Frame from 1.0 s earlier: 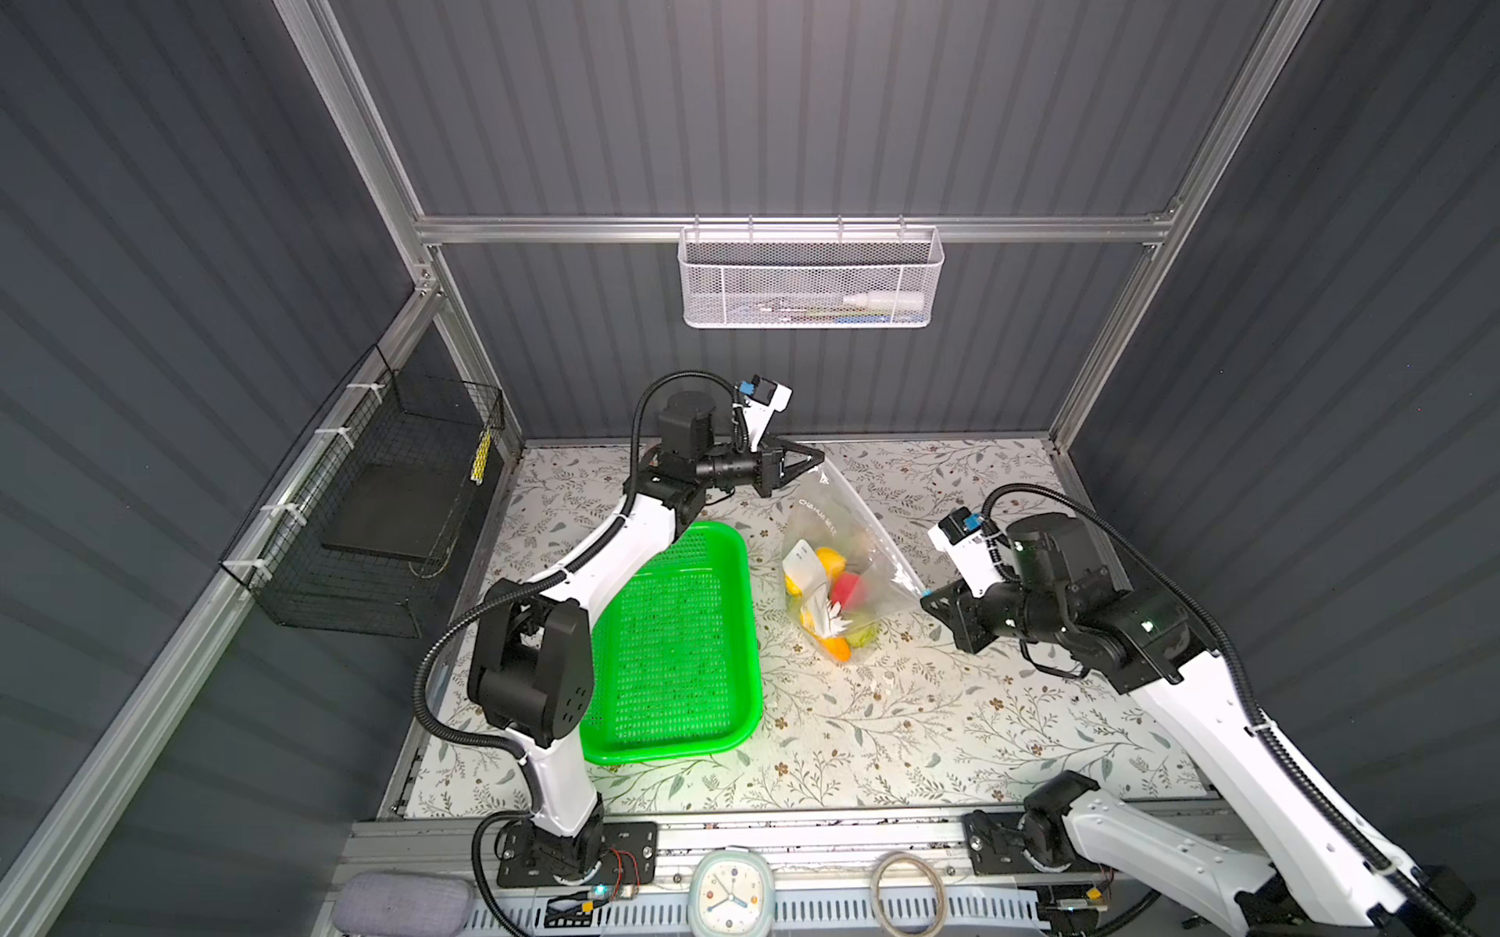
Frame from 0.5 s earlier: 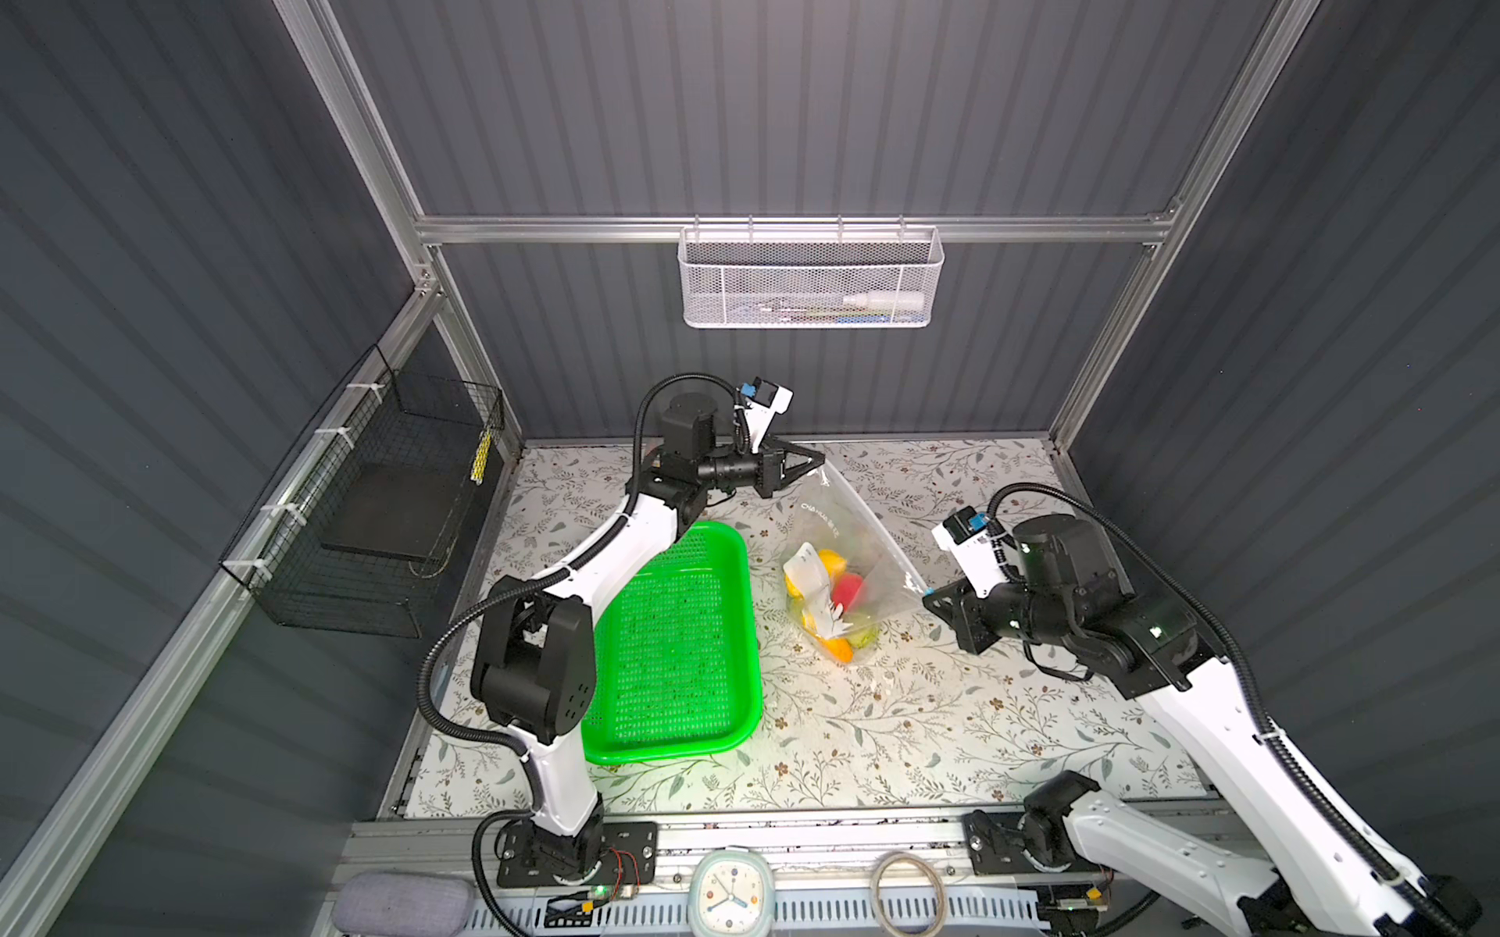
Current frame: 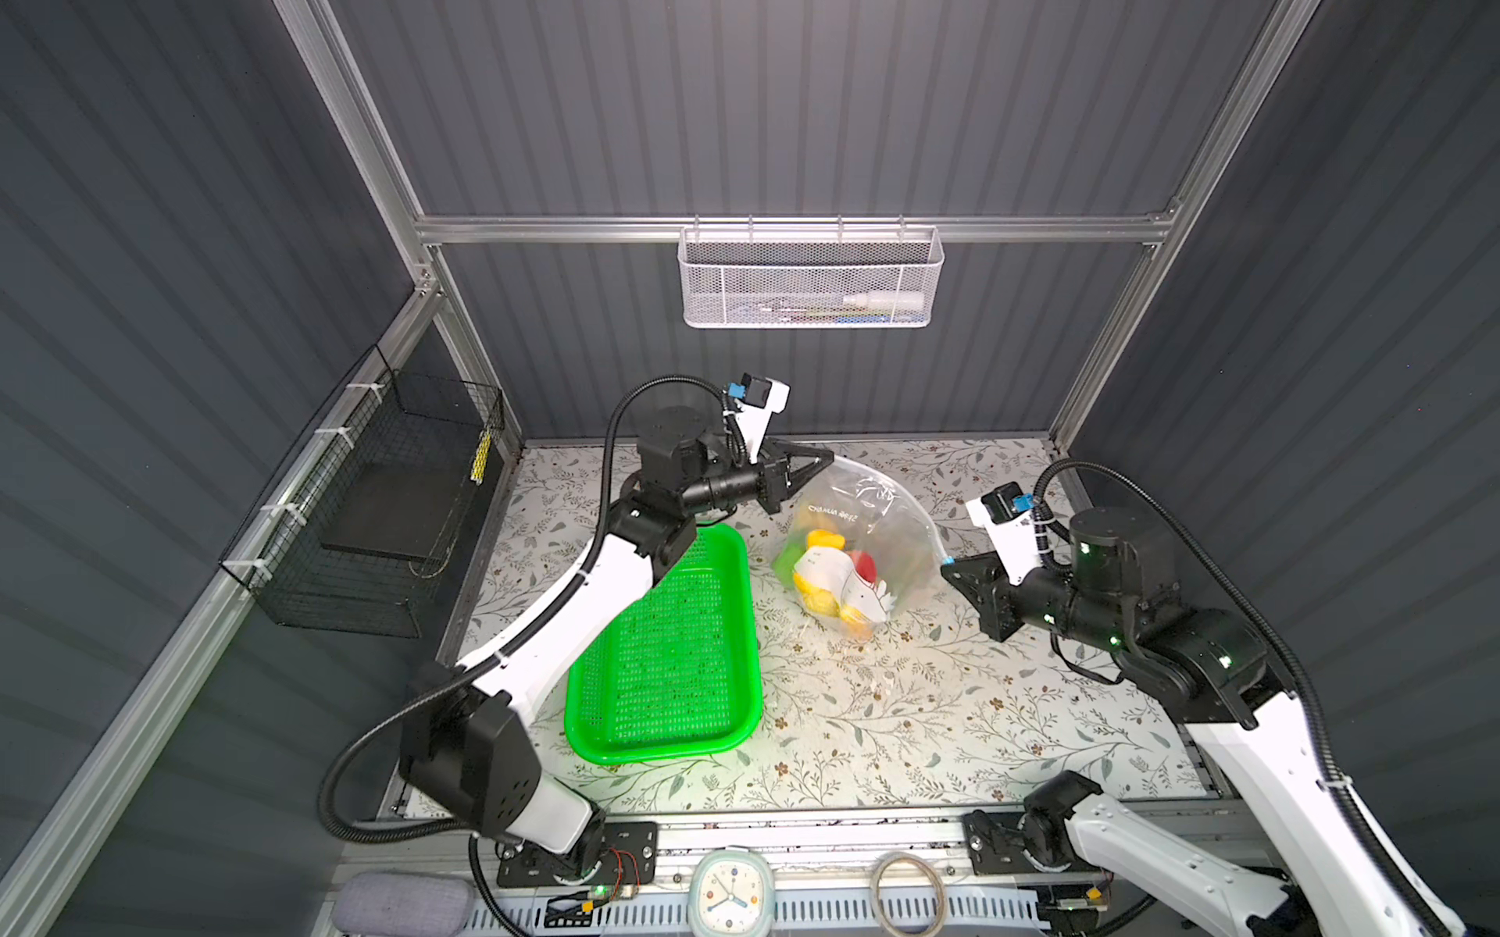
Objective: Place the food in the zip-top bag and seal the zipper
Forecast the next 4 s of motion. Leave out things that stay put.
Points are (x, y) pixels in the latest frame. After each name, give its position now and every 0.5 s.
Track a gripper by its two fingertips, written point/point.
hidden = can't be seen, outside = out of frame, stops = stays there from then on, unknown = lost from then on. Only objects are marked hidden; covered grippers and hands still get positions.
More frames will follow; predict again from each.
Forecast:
clear zip-top bag of toy food: (855, 548) (863, 605) (871, 605) (880, 580) (891, 572) stops
robot's left gripper: (830, 455)/(831, 455) (834, 524)/(835, 525) (810, 525)/(840, 527) (656, 484)/(712, 474) (551, 546)/(606, 520) (508, 589)/(562, 557) (526, 574)/(580, 550) (565, 575)/(621, 564) (564, 577)/(620, 565)
robot's right gripper: (941, 569)/(944, 567) (960, 594)/(963, 591) (942, 570)/(946, 569) (964, 516)/(967, 517) (957, 498)/(998, 516) (979, 560)/(1029, 576) (977, 547)/(1031, 554) (989, 552)/(1045, 562) (991, 549)/(1048, 559)

